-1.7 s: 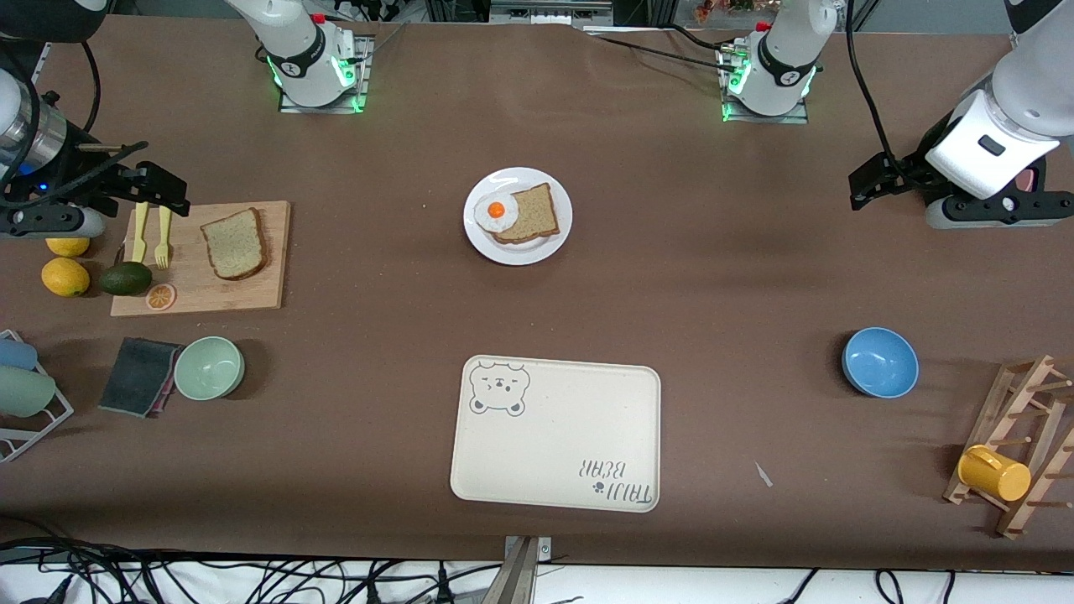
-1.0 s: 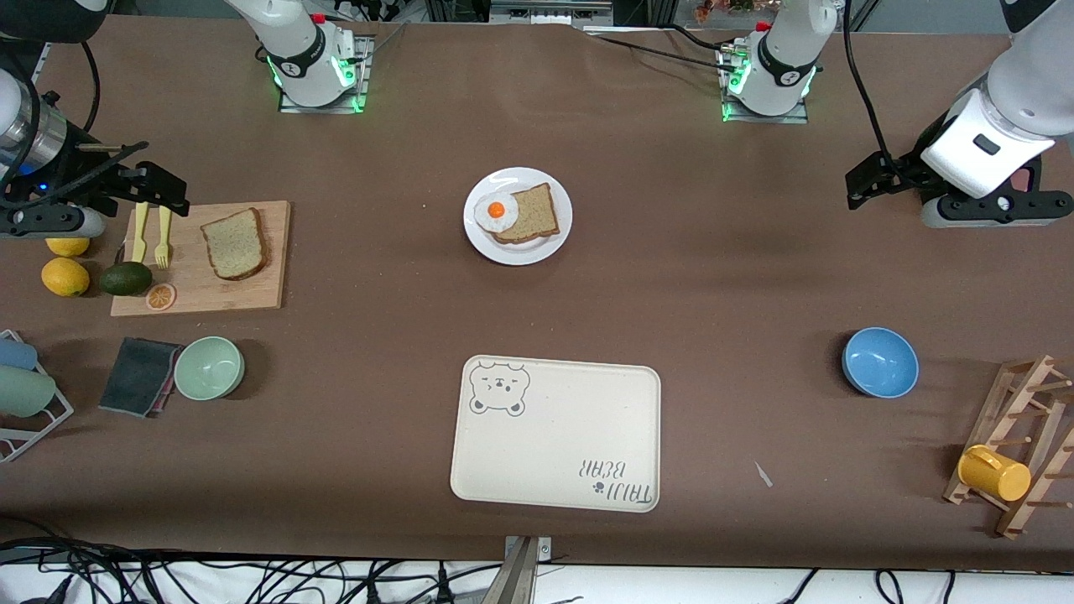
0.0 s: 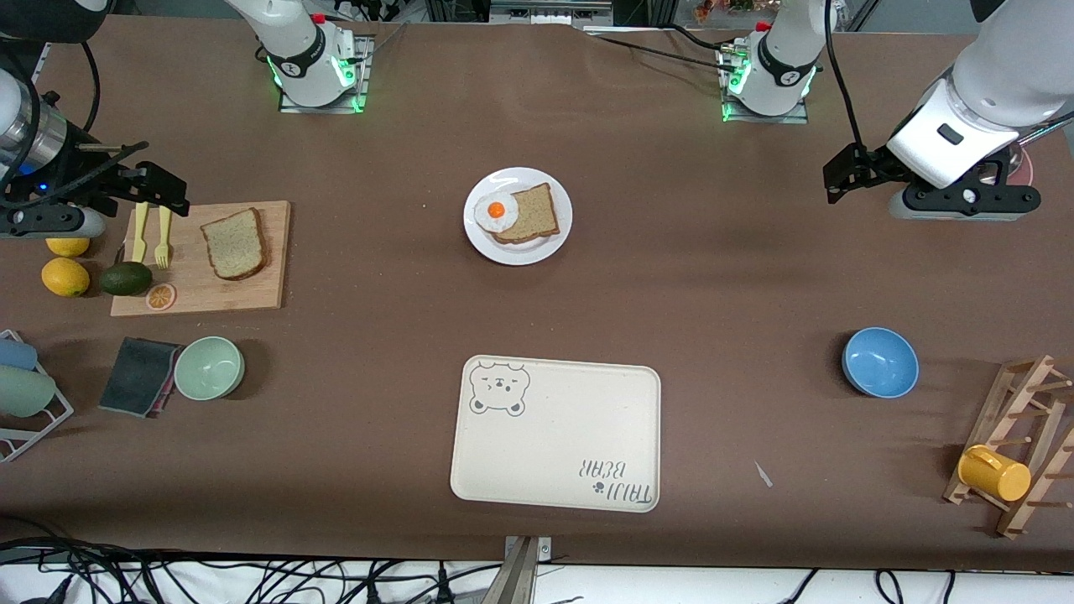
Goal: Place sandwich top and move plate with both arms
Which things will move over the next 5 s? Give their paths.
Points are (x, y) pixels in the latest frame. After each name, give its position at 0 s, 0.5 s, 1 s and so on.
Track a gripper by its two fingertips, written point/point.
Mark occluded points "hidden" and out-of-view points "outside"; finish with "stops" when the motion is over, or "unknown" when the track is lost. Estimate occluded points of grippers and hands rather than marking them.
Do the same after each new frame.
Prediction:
robot's right gripper: (119, 211)/(184, 211) (119, 211)/(184, 211) (119, 211)/(184, 211) (119, 211)/(184, 211) (119, 211)/(184, 211) (119, 211)/(184, 211) (164, 226)/(228, 221) (227, 251)/(284, 245) (232, 246)/(281, 242) (242, 245)/(283, 242) (248, 245)/(271, 242)

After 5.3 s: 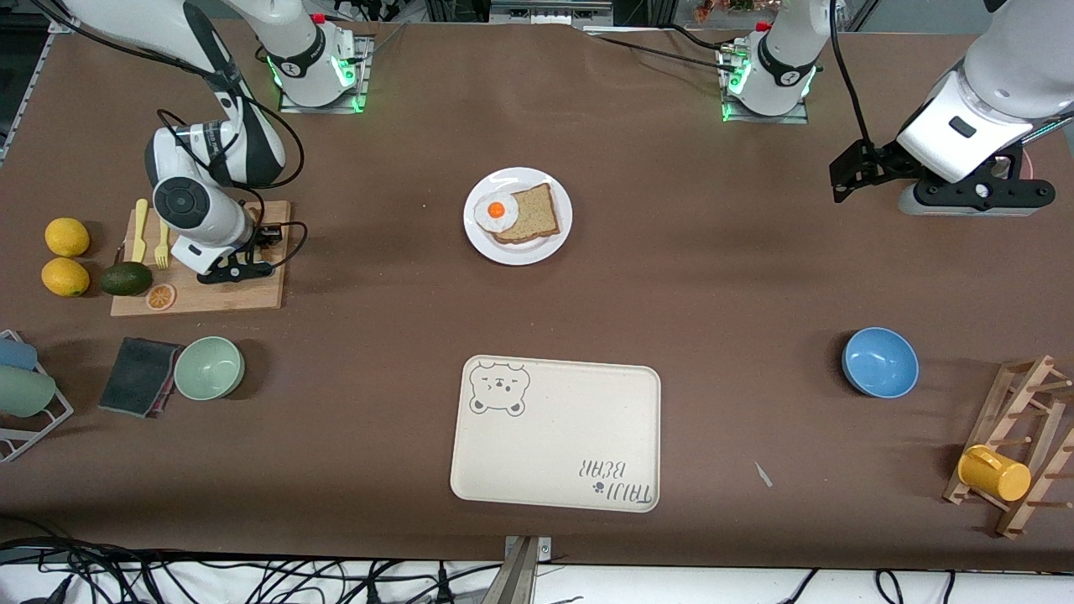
top bread slice: (233, 243) hidden hidden hidden hidden (493, 218) (504, 214) stops
robot's left gripper: (838, 195)/(907, 196) (837, 195)/(907, 196) (837, 195)/(906, 196) (835, 194)/(905, 196) (834, 194)/(904, 196) (832, 193)/(902, 195) (829, 190)/(898, 192) (829, 189)/(899, 191) (830, 186)/(899, 188) (822, 186)/(889, 189) (770, 196)/(827, 203)
robot's right gripper: (249, 246)/(264, 244) (253, 246)/(258, 246) (238, 244)/(241, 244) (265, 238)/(268, 237) (407, 213)/(411, 213) (492, 207)/(495, 207) (527, 208)/(530, 208) (527, 211)/(546, 209) (493, 222)/(541, 220) (404, 230)/(458, 230) (254, 229)/(313, 228)

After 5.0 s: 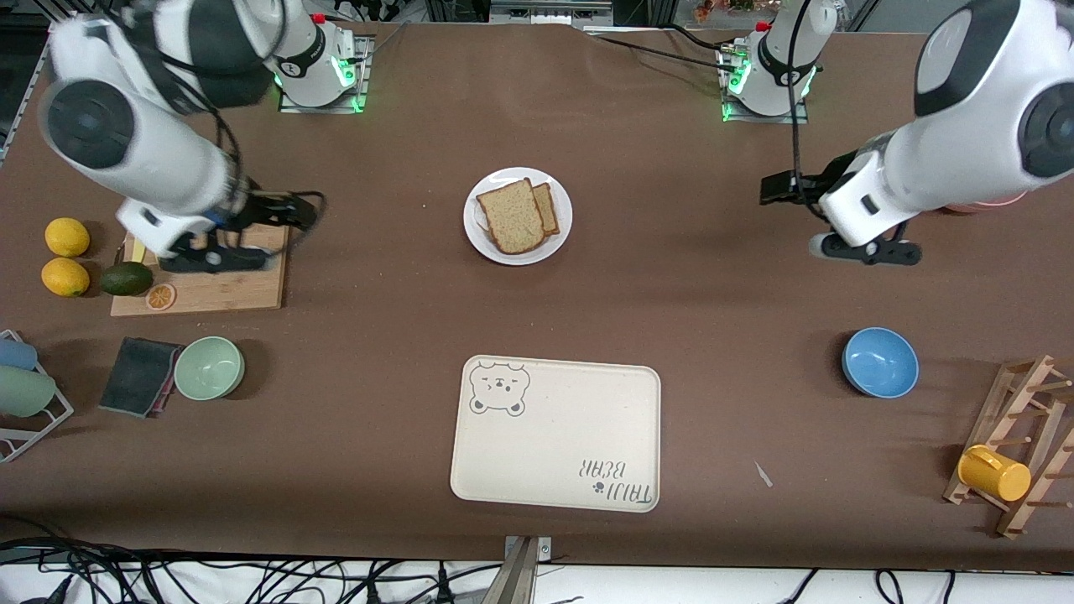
top bread slice: (510, 215) (510, 215) (510, 215) (510, 215) (510, 215) (510, 215) (509, 214) (507, 213) (505, 211) (501, 226) (522, 277)
white round plate: (517, 215) (517, 215) (517, 215) (517, 215) (517, 215) (517, 215) (516, 214) (513, 213) (512, 211) (509, 226) (528, 276)
bottom bread slice: (524, 213) (524, 213) (524, 213) (524, 213) (524, 213) (524, 213) (523, 213) (520, 211) (519, 210) (516, 223) (535, 271)
robot's left gripper: (763, 197)/(818, 204) (663, 223)/(704, 235) (572, 226)/(607, 248) (564, 224)/(587, 250) (552, 223)/(566, 243) (549, 232)/(559, 247) (552, 238)/(557, 245) (546, 235)/(550, 240) (544, 235)/(545, 236) (545, 245)/(546, 246) (572, 289)/(572, 291)
robot's right gripper: (242, 225)/(302, 225) (135, 177)/(199, 181) (106, 193)/(172, 197) (120, 201)/(186, 203) stops

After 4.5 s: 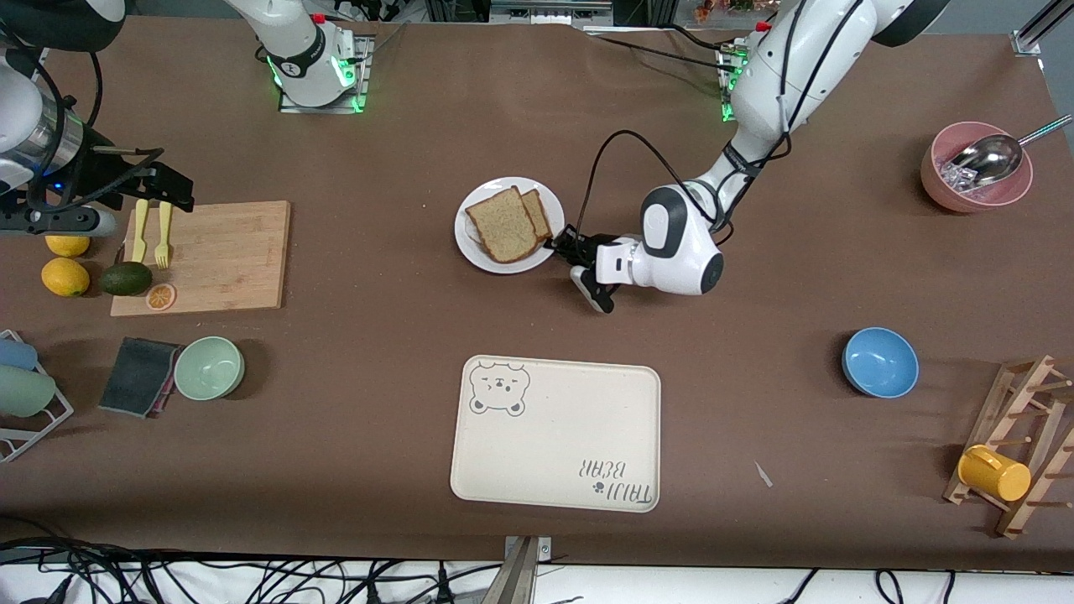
top bread slice: (500, 225) (521, 276) (543, 328) (562, 378) (577, 426) (579, 443) (571, 438) stops
white round plate: (508, 225) (528, 275) (547, 325) (564, 374) (573, 422) (576, 439) (567, 433) stops
bottom bread slice: (515, 221) (535, 270) (554, 319) (570, 367) (580, 413) (581, 429) (572, 424) stops
robot's left gripper: (545, 244)/(546, 246) (571, 288)/(572, 289) (598, 340)/(599, 340) (623, 382)/(625, 383) (624, 420)/(625, 420) (624, 428)/(625, 428) (613, 423)/(615, 423) (618, 428)/(633, 432) (649, 430)/(676, 445) (701, 411)/(735, 432) (761, 381)/(797, 402)

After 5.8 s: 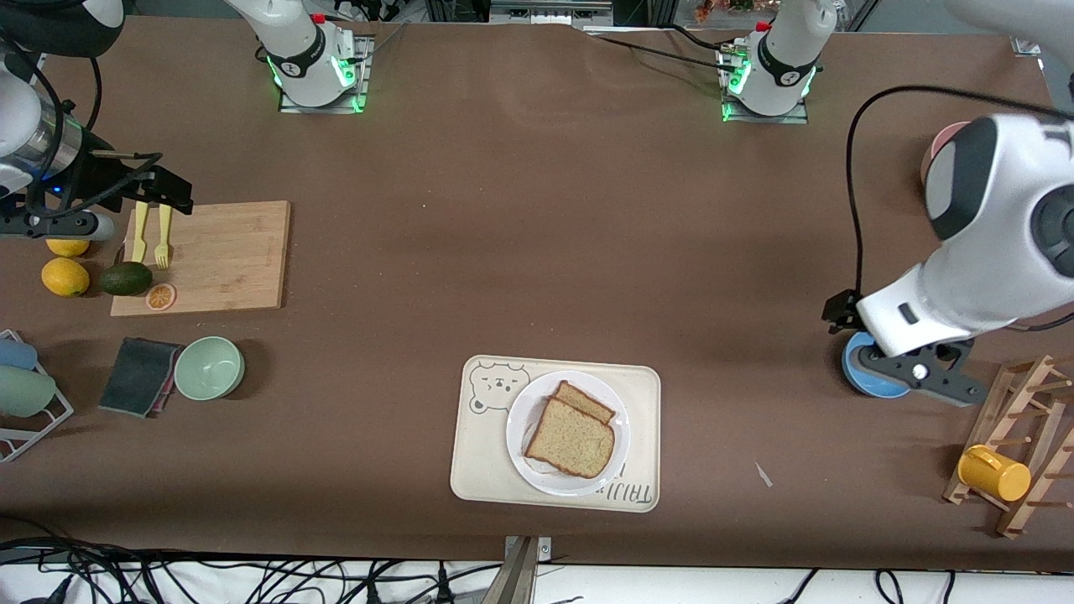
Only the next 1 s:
robot's left gripper: (834, 327)/(899, 350) (875, 266)/(945, 285) (898, 234)/(966, 245)

